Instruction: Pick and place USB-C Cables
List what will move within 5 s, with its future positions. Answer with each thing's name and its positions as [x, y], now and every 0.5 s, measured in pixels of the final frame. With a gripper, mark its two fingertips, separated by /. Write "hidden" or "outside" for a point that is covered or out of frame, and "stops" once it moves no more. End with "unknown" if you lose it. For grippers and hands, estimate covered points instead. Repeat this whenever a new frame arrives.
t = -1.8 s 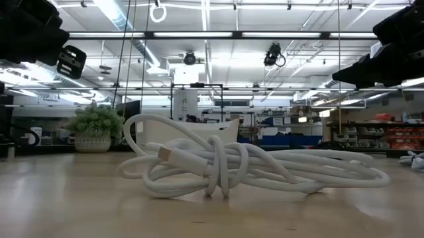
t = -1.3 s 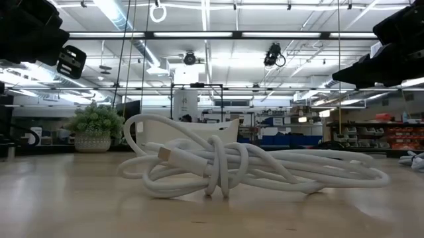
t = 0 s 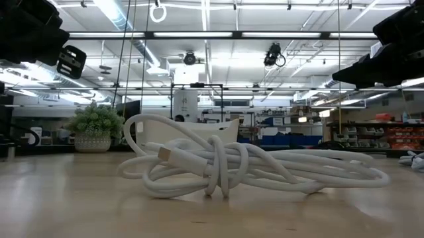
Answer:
black cable with red tie: [327, 147] [327, 147] [327, 147] [327, 147] [327, 147] [327, 147] [327, 147] [327, 147] [327, 147] [321, 144] [311, 139]
robot's right gripper: [336, 77]/[332, 79] [336, 77]/[332, 79] [336, 77]/[332, 79] [333, 67]/[329, 68] [334, 6]/[334, 11] [298, 37]/[300, 39] [292, 93]/[295, 94] [299, 133]/[303, 130] [305, 153]/[311, 149] [307, 152]/[310, 150] [294, 140]/[296, 139]

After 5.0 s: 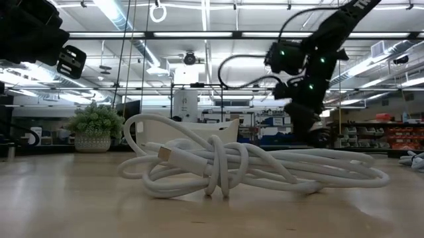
black cable with red tie: [311, 139] [263, 118] [215, 97] [185, 95] [184, 112] hidden hidden hidden hidden hidden hidden
robot's right gripper: [294, 140]/[296, 139] [244, 91]/[245, 89] [206, 79]/[206, 75] [181, 104]/[180, 97] [188, 119]/[186, 107] [199, 85]/[199, 71] [221, 77]/[213, 79] [238, 78]/[225, 82] [369, 114]/[342, 113] outside/[395, 121] outside/[395, 142]

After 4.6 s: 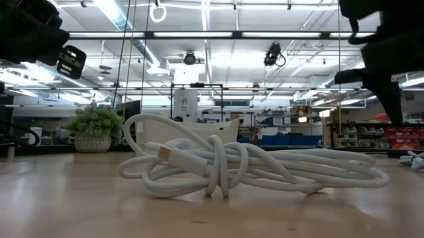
white cable with black tie: [415, 161] [415, 161] [415, 161] [369, 130] [322, 100] [250, 66] [212, 46] [209, 58] [213, 78] [199, 114] hidden
robot's right gripper: outside/[401, 129] outside/[395, 145] outside/[400, 158] outside/[417, 164] [337, 112]/[333, 110] [256, 76]/[254, 75] [210, 49]/[209, 49] [214, 73]/[214, 72] [214, 83]/[214, 83] [203, 120]/[204, 119] [202, 113]/[202, 110]

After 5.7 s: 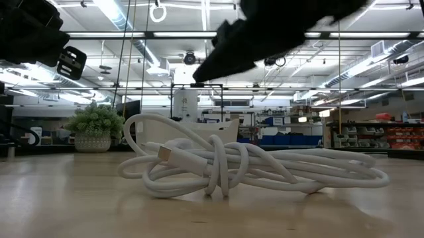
large white bundled USB-C cable: [254, 161] [252, 160] [241, 155] [225, 144] [207, 91] [192, 89] [191, 94] hidden hidden hidden hidden
robot's right gripper: [210, 72]/[198, 80] [229, 140]/[198, 129] [239, 177]/[215, 158] [233, 173]/[225, 166] [213, 90]/[210, 86] [191, 97]/[188, 93] [196, 102]/[193, 99] [196, 101]/[191, 97] [194, 100]/[188, 94] [202, 99]/[196, 90] [239, 23]/[234, 20]

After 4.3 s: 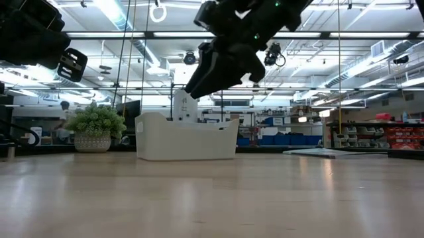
robot's left gripper: [67, 42]/[65, 40] [67, 42]/[65, 40] [72, 45]/[70, 44] [90, 31]/[88, 29] [105, 13]/[104, 11] outside [122, 14]/[121, 12] [45, 42]/[44, 42] [14, 47]/[13, 47] outside outside
robot's right gripper: [193, 96]/[188, 91] [224, 66]/[218, 57] outside outside/[280, 3] outside [284, 4]/[281, 7] outside outside outside outside outside

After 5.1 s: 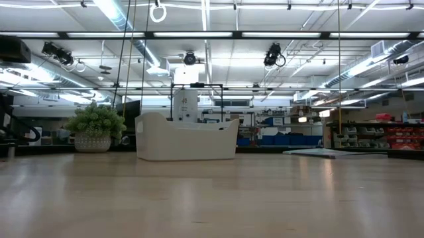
black knotted USB-C cable: hidden hidden hidden hidden hidden hidden hidden [82, 79] [185, 63] [196, 102] [198, 120]
robot's left gripper: outside outside outside outside outside outside outside [83, 92]/[82, 92] [169, 69]/[169, 68] [176, 110]/[177, 109] [173, 119]/[177, 118]

